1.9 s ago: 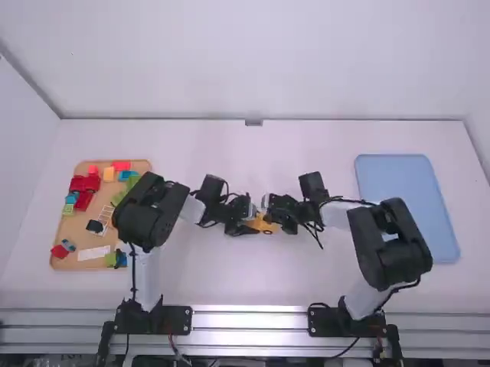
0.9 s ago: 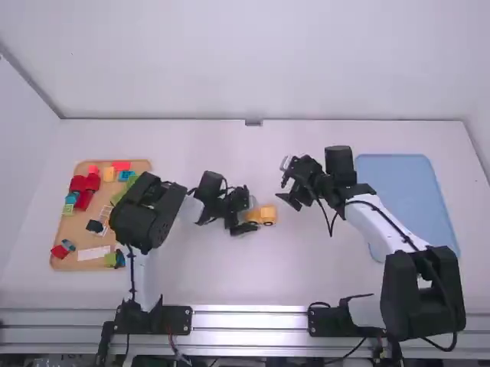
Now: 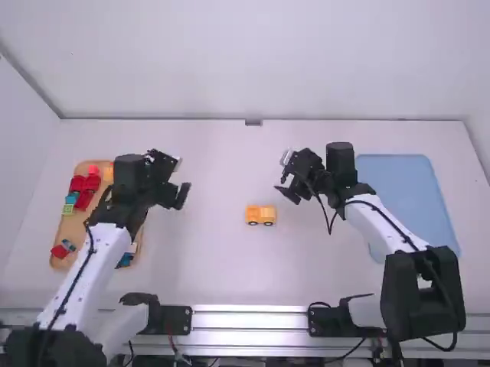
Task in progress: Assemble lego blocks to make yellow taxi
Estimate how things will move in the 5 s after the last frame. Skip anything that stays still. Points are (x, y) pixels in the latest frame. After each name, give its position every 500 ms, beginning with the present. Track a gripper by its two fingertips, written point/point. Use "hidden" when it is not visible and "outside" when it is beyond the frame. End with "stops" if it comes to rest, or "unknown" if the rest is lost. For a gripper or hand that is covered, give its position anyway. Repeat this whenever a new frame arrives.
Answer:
small yellow brick: (109, 174) (109, 174) (109, 174) (109, 174) (109, 174) (109, 174) (109, 174) (110, 168) (111, 158) (136, 154) (189, 156)
robot's left gripper: (159, 170)/(189, 185) (82, 228)/(117, 205) (60, 244)/(85, 213) (86, 197)/(112, 176) (68, 163)/(98, 151) (87, 167)/(113, 163) (99, 170)/(114, 167) (106, 177)/(117, 175) (108, 180)/(116, 178) (122, 138)/(131, 140) (205, 157)/(211, 164)
robot's right gripper: (276, 186)/(289, 157) (275, 180)/(289, 150) (275, 179)/(289, 149) (269, 182)/(282, 151) (267, 181)/(280, 151) (266, 177)/(280, 148) (266, 177)/(281, 148) (266, 177)/(281, 148) (264, 172)/(281, 144) (262, 150)/(280, 125) (236, 164)/(232, 134)

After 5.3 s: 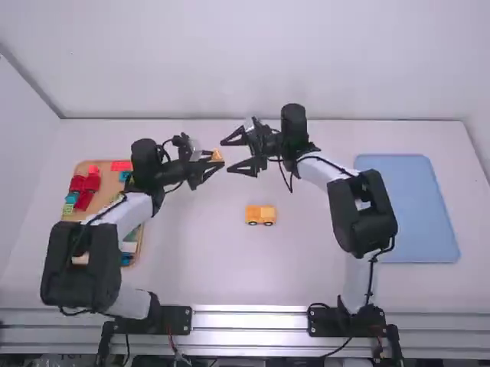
small yellow brick: (217, 157) (222, 159) (224, 159) (224, 158) (231, 142) (250, 159) (260, 177) (233, 196) (227, 208) (227, 213) (227, 213)
robot's left gripper: (219, 155)/(223, 162) (226, 159)/(228, 167) (227, 158)/(229, 166) (228, 158)/(230, 166) (225, 151)/(233, 176) (199, 160)/(221, 172) (172, 135)/(201, 153) (116, 170)/(156, 168) (97, 186)/(137, 176) (98, 183)/(138, 173) (151, 165)/(185, 172)
robot's right gripper: (228, 169)/(222, 144) (226, 166)/(222, 149) (225, 164)/(222, 152) (222, 162)/(220, 154) (223, 151)/(222, 143) (251, 151)/(257, 147) (255, 174)/(260, 169) (221, 190)/(223, 183) (220, 216)/(221, 209) (218, 216)/(221, 190) (227, 157)/(240, 131)

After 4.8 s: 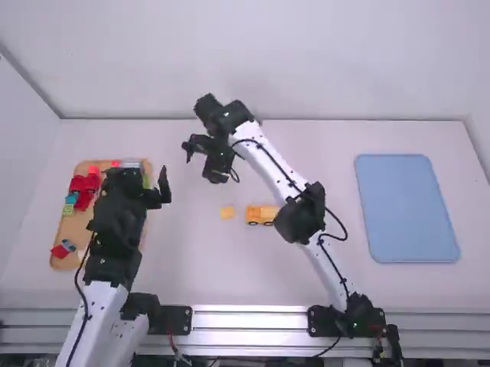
small yellow brick: (227, 213) (227, 213) (227, 213) (227, 213) (227, 213) (227, 213) (227, 213) (228, 210) (229, 206) (230, 202) (235, 203)
robot's left gripper: (124, 168)/(162, 167) (175, 156)/(203, 168) (175, 160)/(202, 171) (184, 160)/(208, 177) (216, 173)/(224, 201) (224, 196)/(228, 224) (222, 201)/(229, 226) (227, 203)/(231, 217) (228, 207)/(230, 215) (230, 199)/(232, 207) (245, 205)/(246, 213)
robot's right gripper: (215, 182)/(221, 155) (246, 140)/(269, 119) (243, 150)/(264, 130) (243, 169)/(262, 147) (272, 197)/(285, 170) (278, 201)/(287, 172) (269, 202)/(276, 172) (269, 201)/(277, 171) (271, 199)/(280, 169) (265, 214)/(270, 185) (263, 223)/(265, 195)

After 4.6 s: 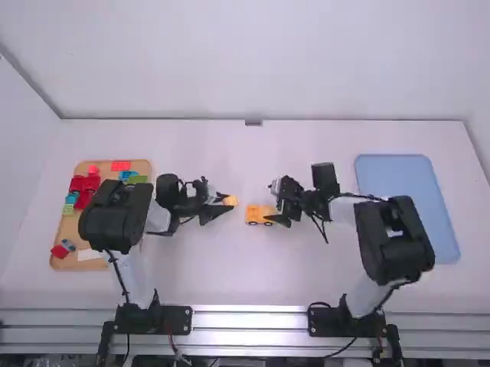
small yellow brick: (230, 201) (236, 203) (243, 205) (250, 207) (254, 213) stops
robot's left gripper: (231, 198)/(233, 206) (247, 208)/(248, 215) (248, 206)/(248, 214) (251, 203)/(250, 212) (256, 209)/(255, 218) (255, 212)/(254, 220) (256, 211)/(256, 220) (256, 212)/(256, 222) (257, 212)/(256, 220) (257, 202)/(257, 226) (253, 204)/(253, 204)
robot's right gripper: (264, 216)/(269, 187) (261, 224)/(263, 196) (258, 233)/(259, 206) (259, 228)/(260, 202) (260, 224)/(261, 209) stops

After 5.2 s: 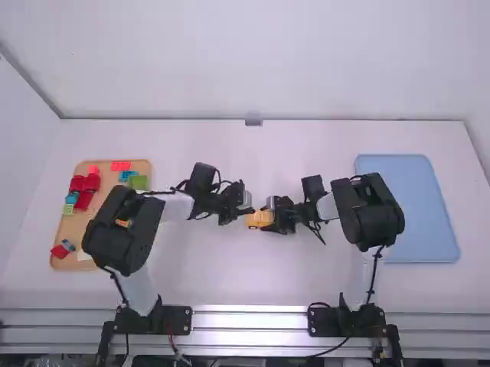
robot's left gripper: (255, 211)/(255, 211) (255, 217)/(255, 217) (255, 217)/(255, 217) (254, 215)/(254, 215) (234, 151)/(242, 179) (193, 148)/(214, 162) (153, 156)/(184, 151) (103, 180)/(135, 160) (73, 220)/(91, 188) (107, 227)/(125, 204) (116, 228)/(124, 218)
robot's right gripper: (261, 227)/(261, 211) (261, 227)/(260, 211) (261, 227)/(260, 211) (261, 227)/(260, 210) (260, 230)/(260, 203) (282, 216)/(288, 188) (290, 198)/(297, 168) (289, 193)/(297, 164) (289, 193)/(297, 163) (284, 189)/(292, 159) (284, 190)/(292, 160)

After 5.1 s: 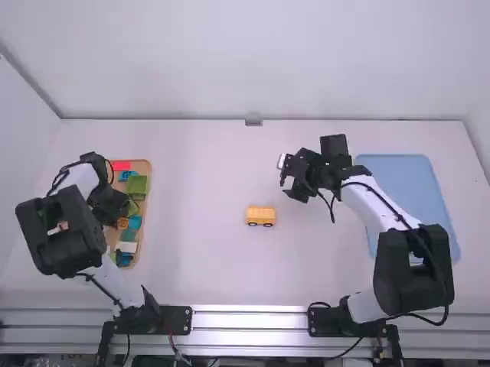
long orange-yellow brick: (118, 222) (118, 222) (118, 222) (117, 222) hidden hidden hidden (173, 164) (202, 160) (228, 164) (228, 162)
robot's left gripper: (116, 227)/(123, 217) (118, 230)/(126, 219) (116, 230)/(124, 218) (114, 225)/(123, 212) (117, 229)/(125, 217) (121, 227)/(124, 221) (113, 220)/(117, 214) (145, 169)/(152, 165) (206, 161)/(211, 164) (230, 168)/(233, 173) (231, 165)/(233, 171)
robot's right gripper: (284, 190)/(292, 160) (283, 190)/(291, 160) (283, 190)/(290, 160) (283, 190)/(290, 160) (283, 190)/(290, 160) (283, 190)/(290, 160) (277, 190)/(283, 159) (262, 164)/(275, 135) (248, 171)/(246, 142) (236, 165)/(230, 149) (229, 168)/(224, 156)

